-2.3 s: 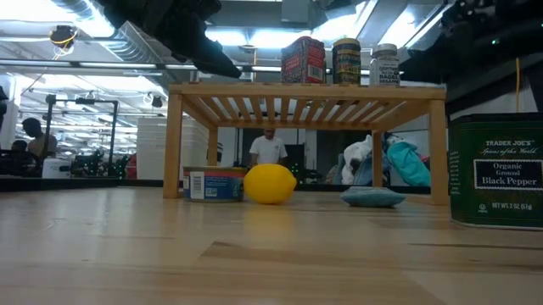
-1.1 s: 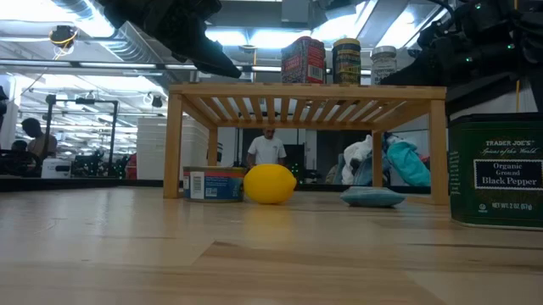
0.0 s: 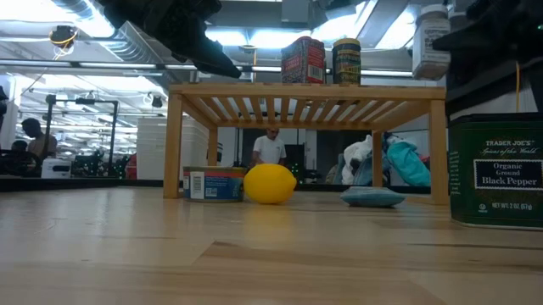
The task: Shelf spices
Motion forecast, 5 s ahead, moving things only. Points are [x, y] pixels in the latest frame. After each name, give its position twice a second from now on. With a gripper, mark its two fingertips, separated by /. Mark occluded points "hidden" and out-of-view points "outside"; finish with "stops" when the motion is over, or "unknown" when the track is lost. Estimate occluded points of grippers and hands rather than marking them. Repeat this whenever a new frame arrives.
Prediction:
bagel sesame seasoning jar: [431, 42] [423, 28] [395, 34] [366, 63] [361, 94] [353, 104] [363, 99] [369, 87] [365, 102] [364, 116] [365, 126]
robot's right gripper: [434, 41]/[424, 57] [423, 25]/[412, 42] [388, 33]/[382, 51] [356, 70]/[353, 85] [356, 107]/[352, 120] [352, 120]/[349, 134] [358, 109]/[353, 122] [363, 97]/[358, 107] [358, 113]/[356, 122] [358, 127]/[355, 135] [363, 142]/[359, 147]

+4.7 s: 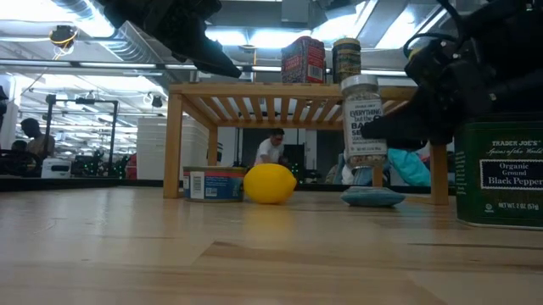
bagel sesame seasoning jar: [364, 121] [365, 129] [366, 136] [362, 154] [365, 157] [373, 158] stops
green black pepper tin: [508, 171] [511, 171] [515, 171] [519, 171] [523, 171] [529, 170] stops
robot's left gripper: [239, 75]/[230, 67] [239, 75]/[231, 68] [239, 75]/[230, 67] [239, 75]/[230, 68] [239, 75]/[231, 67] [239, 75]/[231, 68] [239, 75]/[231, 67] [239, 75]/[230, 67] [239, 75]/[230, 67] [245, 68]/[238, 59] [261, 58]/[256, 47]
robot's right gripper: [360, 129]/[356, 137] [365, 144]/[360, 150] [368, 142]/[361, 151] [359, 162]/[351, 168] [361, 156]/[350, 167] [363, 138]/[348, 155] [361, 111]/[344, 134] [359, 71]/[339, 98] [366, 13]/[341, 49] outside outside

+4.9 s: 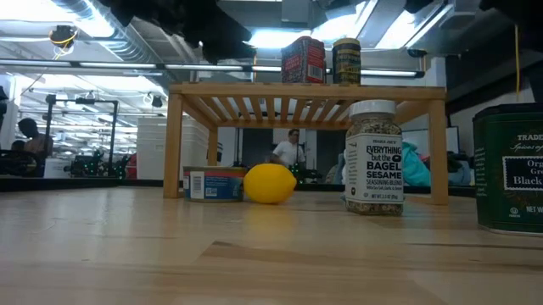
robot's left gripper: [256, 55]/[251, 41] [272, 78]/[272, 78] [274, 71]/[271, 66] [278, 63]/[274, 58] [280, 59]/[275, 55] [281, 53]/[274, 47] [282, 51]/[274, 45] [275, 68]/[274, 67] [289, 81]/[286, 78] [293, 78]/[289, 75] [294, 76]/[289, 71]
robot's right gripper: outside outside outside/[361, 19] [316, 25]/[326, 38] [316, 37]/[330, 46] [318, 39]/[334, 49] [309, 58]/[324, 69] [308, 56]/[321, 68] [308, 56]/[321, 68] [306, 56]/[319, 69] [308, 62]/[323, 72]

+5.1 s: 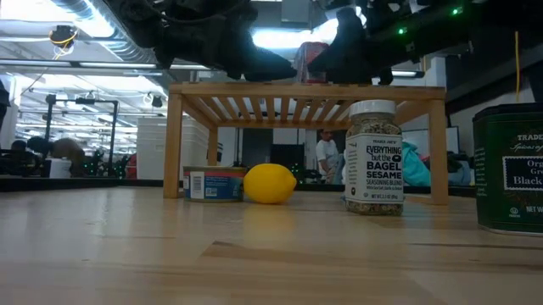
red smoked paprika tin: [312, 66] [312, 66] [308, 66] [303, 65] [301, 65] [298, 65] [293, 66] [285, 69] [277, 73] stops
robot's left gripper: [295, 75]/[289, 69] [289, 47]/[287, 42] [284, 61]/[283, 58] [287, 55]/[284, 52] [293, 34]/[289, 28] [309, 47]/[308, 44] [309, 58]/[316, 58] [299, 62]/[309, 66] [283, 63]/[296, 72] [273, 57]/[285, 69] [254, 33]/[266, 45]
robot's right gripper: [310, 64]/[324, 74] [310, 71]/[324, 81] [309, 66]/[323, 76] [302, 48]/[313, 64] [301, 34]/[311, 53] [300, 19]/[307, 40] [300, 8]/[308, 30] [302, 0]/[309, 23] [324, 17]/[339, 27] [351, 27]/[370, 28] [352, 27]/[372, 27]

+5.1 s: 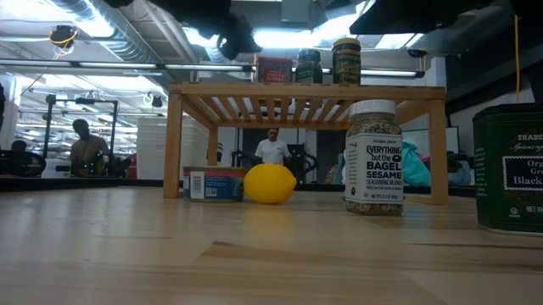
red smoked paprika tin: [274, 74] [274, 74] [274, 74] [275, 74] [276, 74] [276, 74] [276, 73] [277, 72] [249, 43] [253, 55] [284, 117]
robot's left gripper: [248, 38]/[259, 50] [245, 64]/[252, 64] [249, 72]/[253, 68] [259, 81]/[264, 78] [260, 78]/[265, 76] [264, 88]/[268, 86] [269, 90]/[272, 88] [265, 84]/[268, 81] [235, 54]/[235, 48] [230, 60]/[228, 54] [270, 126]/[275, 127]

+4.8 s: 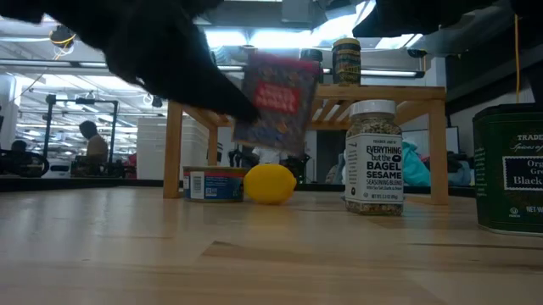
red smoked paprika tin: [277, 103] [295, 137] [309, 160] [305, 168] stops
robot's left gripper: [258, 114]/[260, 116] [276, 150]/[281, 153] [289, 168]/[295, 171] [281, 177]/[287, 183] [269, 73]/[268, 62] outside [172, 19]/[167, 12] [169, 64]/[163, 60] [175, 63]/[168, 57] [176, 64]/[169, 59] [175, 74]/[167, 71]
robot's right gripper: [355, 30]/[376, 29] [355, 30]/[375, 28] [353, 28]/[373, 27] [353, 28]/[373, 27] [362, 20]/[381, 18] outside outside outside/[463, 12] [441, 23]/[436, 35] [413, 42]/[412, 53] [405, 44]/[403, 56]

